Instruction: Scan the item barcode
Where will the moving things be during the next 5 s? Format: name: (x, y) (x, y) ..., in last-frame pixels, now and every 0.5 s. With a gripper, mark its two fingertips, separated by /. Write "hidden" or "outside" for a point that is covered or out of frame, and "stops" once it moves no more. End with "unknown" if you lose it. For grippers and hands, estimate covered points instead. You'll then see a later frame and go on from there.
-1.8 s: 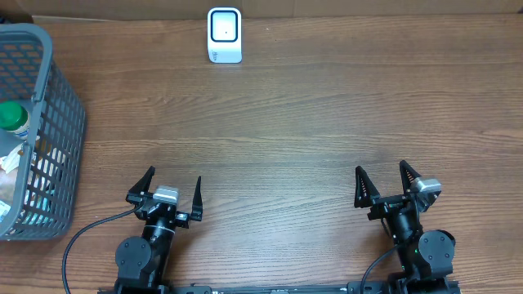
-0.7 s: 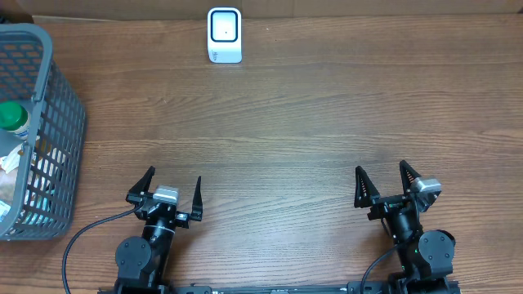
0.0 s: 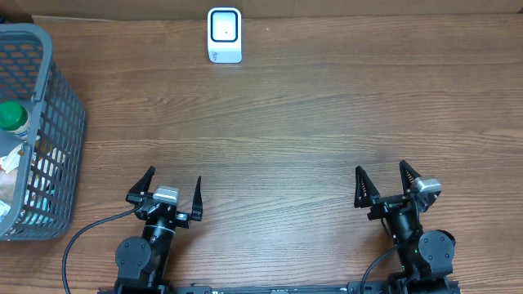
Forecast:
robot's left gripper: (154, 169)/(198, 178) (154, 169)/(198, 178) (154, 169)/(198, 178) (154, 169)/(198, 178) (154, 169)/(198, 178) (153, 168)/(197, 177) (145, 160)/(193, 168) (131, 127)/(183, 134) (128, 96)/(183, 101) (143, 93)/(194, 97) outside/(44, 45)

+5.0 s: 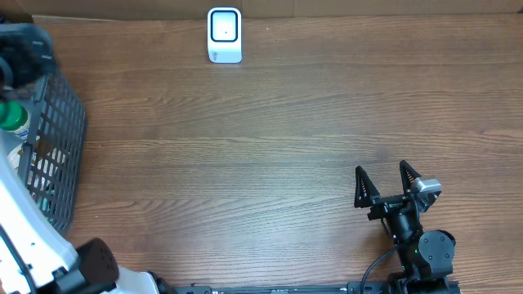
green-lidded jar: (15, 119) (15, 119) (15, 119) (15, 119) (15, 119) (15, 119) hidden (11, 58) (118, 85) (232, 115) (281, 130)
robot's left gripper: outside/(44, 45) outside/(5, 81) outside/(17, 96) outside/(24, 96) (2, 128)/(37, 106) (11, 121)/(31, 108) outside/(3, 82) outside/(3, 39) (153, 66)/(180, 63) (250, 95)/(272, 100) (282, 126)/(303, 133)

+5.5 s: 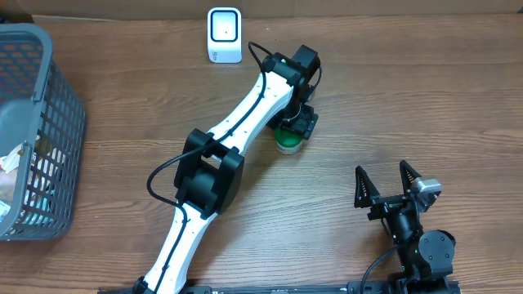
cream and brown snack pouch: (23, 171) (23, 171) (23, 171) (23, 171) (23, 171) (23, 171) (23, 171) (23, 171) (22, 171) (12, 157) (2, 119)
robot's left gripper: (279, 128)/(307, 136) (279, 116)/(310, 125) (176, 48)/(218, 46) outside/(12, 78) outside/(2, 129) outside/(18, 141) (4, 162)/(44, 146) (20, 167)/(55, 152) (34, 167)/(35, 166) (3, 147)/(3, 147) outside

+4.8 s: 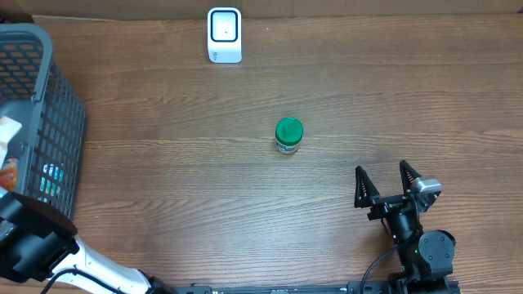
cream and brown snack pouch: (1, 139) (4, 90) (113, 90) (159, 111) (182, 133) (205, 156) (209, 160) stops
robot's left gripper: outside outside (135, 56)/(135, 56) (198, 107)/(198, 107) (219, 133)/(219, 133) (217, 138)/(238, 135) (208, 103)/(233, 100) (58, 70)/(92, 55) outside/(3, 88) outside/(1, 128) (30, 170)/(50, 155)

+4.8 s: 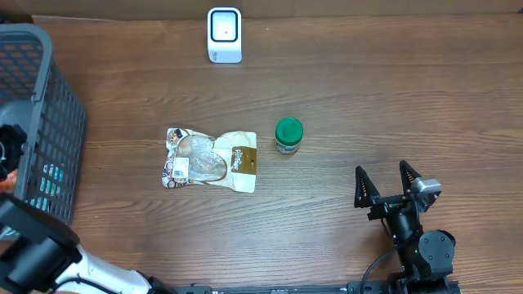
green-lidded jar: (288, 136) (288, 136) (288, 136) (288, 136) (288, 136) (288, 136) (288, 136) (290, 136) (316, 145) stops
small teal tissue pack: (51, 180) (51, 180) (51, 180) (29, 163) (19, 86) (131, 70) (234, 98) (267, 131) (292, 144) (285, 140) (284, 140)
robot's left gripper: (17, 164)/(38, 147) (40, 181)/(58, 167) (43, 181)/(54, 173) (33, 166)/(33, 165) outside (135, 52)/(135, 52) (242, 89)/(243, 89) (267, 122)/(267, 122) (290, 132)/(290, 132) (271, 134)/(295, 126) (245, 116)/(280, 108)

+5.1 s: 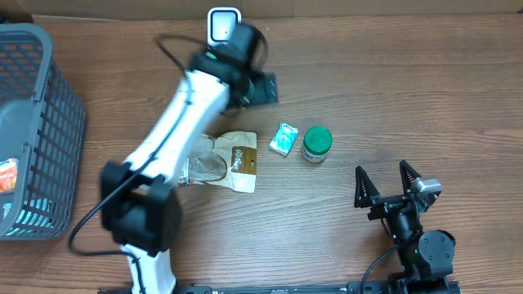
small orange packet: (6, 176) hidden (6, 176) (6, 176) (6, 176) (6, 176) hidden (2, 152) hidden (193, 97) (250, 117)
robot's left gripper: (232, 100)/(269, 92) (56, 56)/(103, 31) outside outside/(22, 129) (1, 161)/(32, 148) outside/(20, 168) (10, 175)/(10, 175) outside (30, 78)/(31, 78) (213, 89)/(213, 89) (253, 116)/(253, 116)

